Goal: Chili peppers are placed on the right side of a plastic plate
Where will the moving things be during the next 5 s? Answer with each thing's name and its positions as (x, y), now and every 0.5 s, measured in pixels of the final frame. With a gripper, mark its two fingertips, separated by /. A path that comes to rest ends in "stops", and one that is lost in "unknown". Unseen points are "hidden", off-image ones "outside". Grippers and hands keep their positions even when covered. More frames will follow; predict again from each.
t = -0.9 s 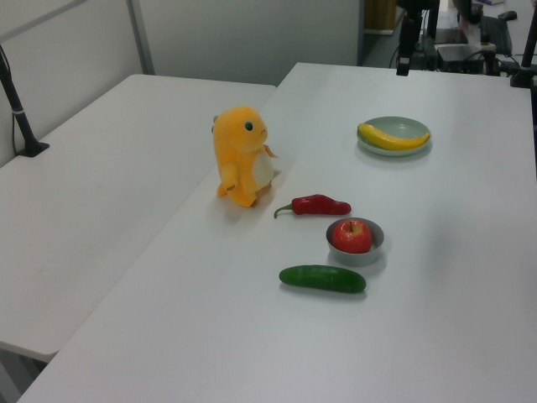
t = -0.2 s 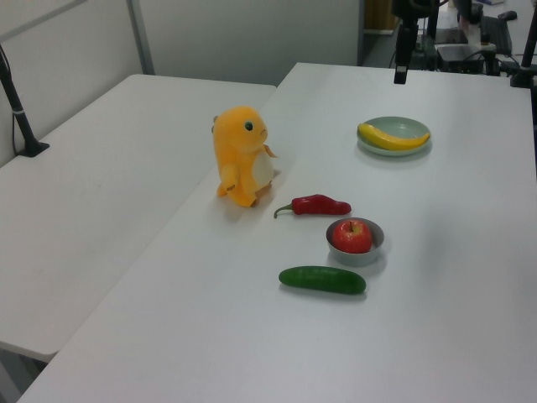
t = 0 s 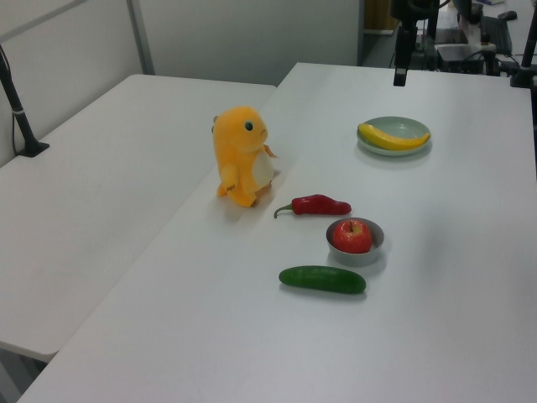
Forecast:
red chili pepper: (317, 206) (317, 206) (317, 206) (317, 206) (317, 206) (317, 206) (315, 207) (312, 180) (323, 121) (355, 79) (387, 84)
gripper: (402, 71)/(399, 86) (380, 80)/(375, 95) (337, 120)/(332, 137) (319, 156)/(311, 176) (318, 177)/(310, 199) (319, 193)/(313, 215) (316, 202)/(313, 212) (309, 184)/(306, 194) (324, 111)/(319, 117) (356, 74)/(352, 79) (388, 80)/(387, 87)

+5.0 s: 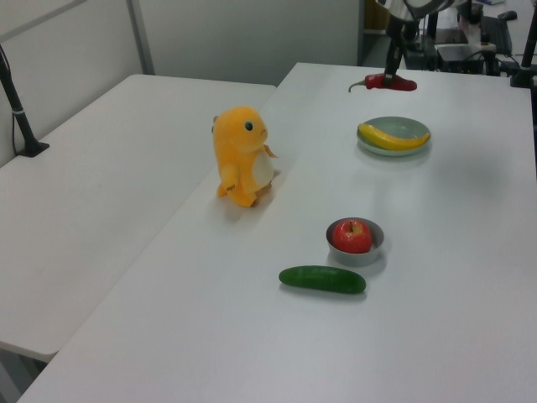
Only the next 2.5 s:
red chili pepper: (387, 82) (391, 98) (392, 109) stops
gripper: (387, 78)/(386, 84) (391, 94)/(391, 101) (394, 104)/(394, 112) (394, 94)/(394, 112) (397, 43)/(388, 59) (423, 15)/(410, 26)

